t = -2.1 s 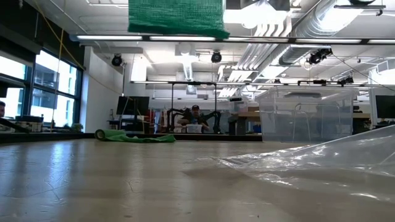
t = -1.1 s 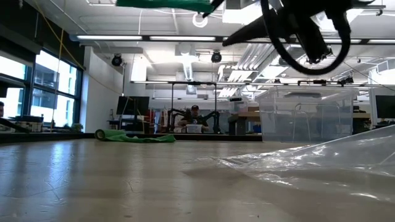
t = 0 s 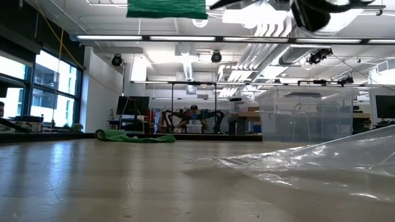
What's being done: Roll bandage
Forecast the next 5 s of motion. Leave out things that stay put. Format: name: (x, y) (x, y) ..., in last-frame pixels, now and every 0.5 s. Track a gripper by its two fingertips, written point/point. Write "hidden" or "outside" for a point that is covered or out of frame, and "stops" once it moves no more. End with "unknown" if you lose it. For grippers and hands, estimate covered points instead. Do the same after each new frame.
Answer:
green bandage: (167, 9) (167, 12) (165, 13) (165, 14) (166, 7) (169, 10) (171, 11) (173, 11) (173, 12) (177, 10) (175, 7)
robot's right gripper: (208, 1)/outside (219, 33)/outside (198, 31)/outside (218, 42)/(194, 4) (245, 43)/(232, 39) (215, 20)/(206, 41) (231, 19)/(212, 30) (242, 53)/(222, 20) (213, 37)/(200, 1) (200, 31)/outside (194, 10)/outside

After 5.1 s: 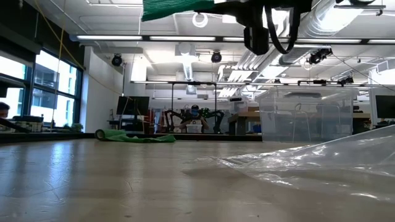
robot's right gripper: (193, 9)/outside outside outside outside outside outside outside outside outside outside outside

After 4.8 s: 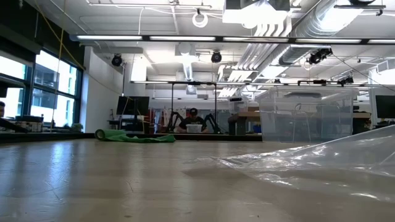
robot's right gripper: outside outside outside outside outside outside outside outside (207, 21)/(207, 21) outside outside

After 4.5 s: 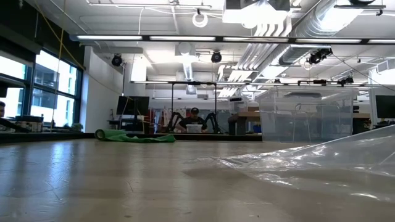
green bandage: hidden hidden hidden (209, 24) (207, 24) (200, 24) (162, 25) (193, 22) (192, 18) (209, 14) (208, 13)

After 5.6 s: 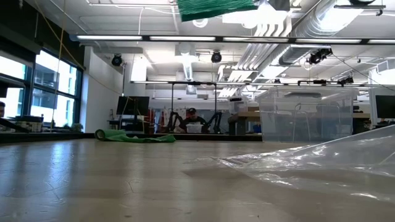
green bandage: (215, 8) (201, 3) (201, 5) (183, 5) hidden hidden hidden hidden hidden hidden hidden
robot's right gripper: outside (260, 7)/outside outside outside outside outside outside outside outside outside outside

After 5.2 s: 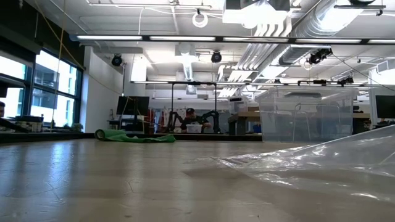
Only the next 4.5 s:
green bandage: hidden hidden hidden hidden hidden hidden hidden (221, 4) (217, 3) (211, 10)
robot's left gripper: outside outside outside outside outside outside outside (221, 8)/(221, 8) outside outside
robot's right gripper: outside outside outside outside outside outside outside outside outside (195, 24)/(197, 30)

